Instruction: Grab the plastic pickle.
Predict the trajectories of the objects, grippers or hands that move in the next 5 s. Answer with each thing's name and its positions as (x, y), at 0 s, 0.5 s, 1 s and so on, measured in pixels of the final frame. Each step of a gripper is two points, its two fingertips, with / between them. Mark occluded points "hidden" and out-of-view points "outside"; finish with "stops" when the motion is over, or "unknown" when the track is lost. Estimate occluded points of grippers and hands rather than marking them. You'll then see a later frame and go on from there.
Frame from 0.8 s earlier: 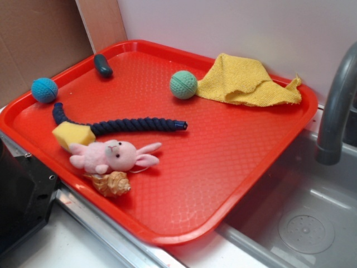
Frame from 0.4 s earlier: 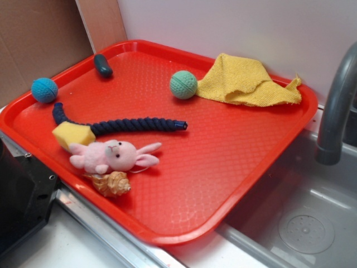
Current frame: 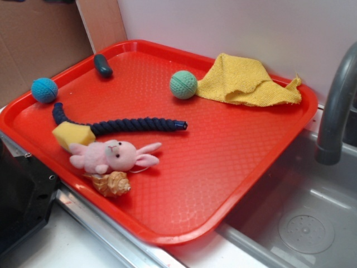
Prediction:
dark green plastic pickle: (103, 66) (103, 66) (103, 66) (103, 66) (103, 66) (103, 66) (107, 64) (106, 55) (68, 22) (44, 14) (45, 13)
robot's right gripper: (27, 1)/(66, 2) (45, 13)/(87, 10) (53, 23)/(95, 19) (81, 49)/(119, 41) (91, 64)/(126, 57) (82, 70)/(116, 64) (94, 74)/(123, 69) (105, 62)/(127, 58) (77, 24)/(98, 27) (46, 13)/(65, 15) (59, 14)/(77, 17)

